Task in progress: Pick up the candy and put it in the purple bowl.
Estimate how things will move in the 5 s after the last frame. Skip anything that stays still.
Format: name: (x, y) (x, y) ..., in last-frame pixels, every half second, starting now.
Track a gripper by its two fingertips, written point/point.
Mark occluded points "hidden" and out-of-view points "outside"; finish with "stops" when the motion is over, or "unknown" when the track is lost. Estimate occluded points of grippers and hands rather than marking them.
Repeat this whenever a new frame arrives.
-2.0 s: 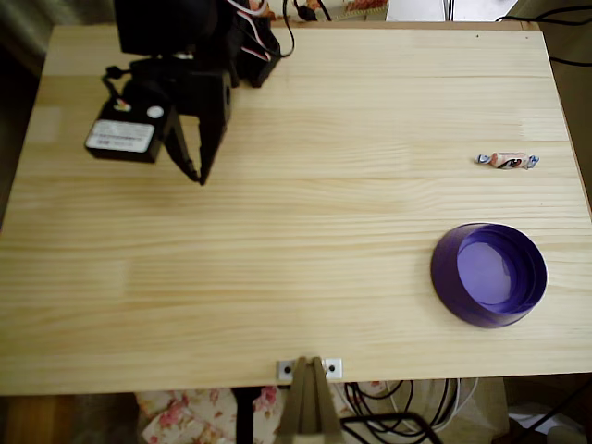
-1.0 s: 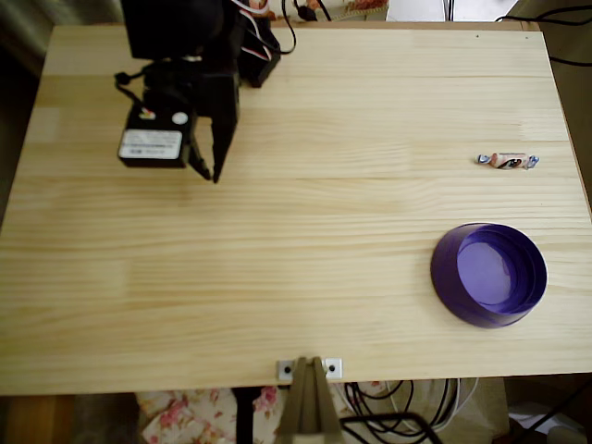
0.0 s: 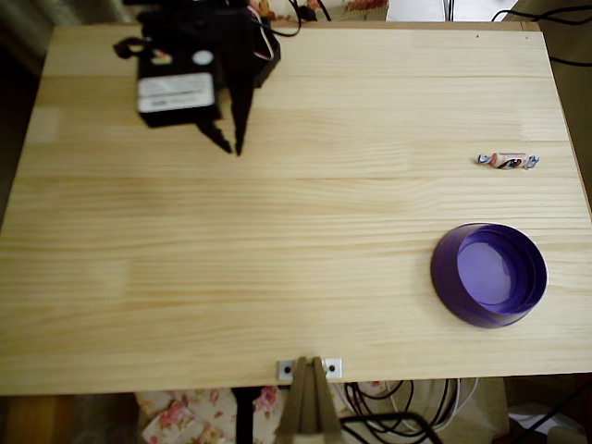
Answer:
gripper: (233, 155)/(233, 155) (346, 130)/(346, 130) (424, 122)/(424, 122) (494, 113)/(494, 113) (521, 120)/(522, 126) (528, 137)/(527, 153) (518, 133)/(518, 148) (515, 146)/(514, 161) (512, 153)/(510, 168) (509, 158)/(508, 167) (515, 156)/(514, 165)

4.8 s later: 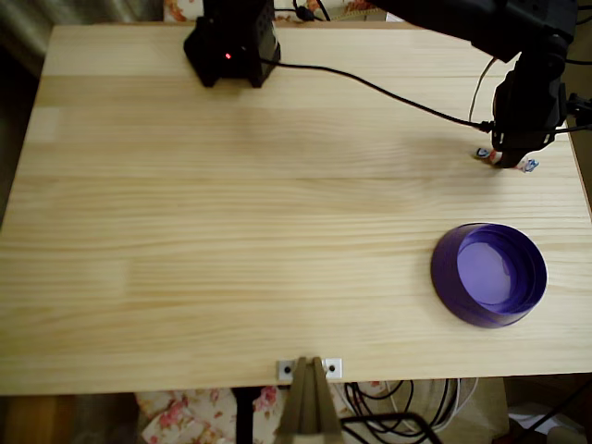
wrapped candy: (507, 159) (519, 176) (532, 206) (542, 231) (535, 251) (524, 271) (483, 280) stops
gripper: (508, 158)/(507, 166) (520, 173)/(518, 182) (558, 202)/(552, 213) (541, 225)/(533, 235) (539, 246)/(530, 255) (534, 261)/(523, 272) (526, 259)/(519, 266) (470, 241)/(470, 241) (389, 197)/(389, 197) (236, 176)/(236, 176) (181, 170)/(181, 170)

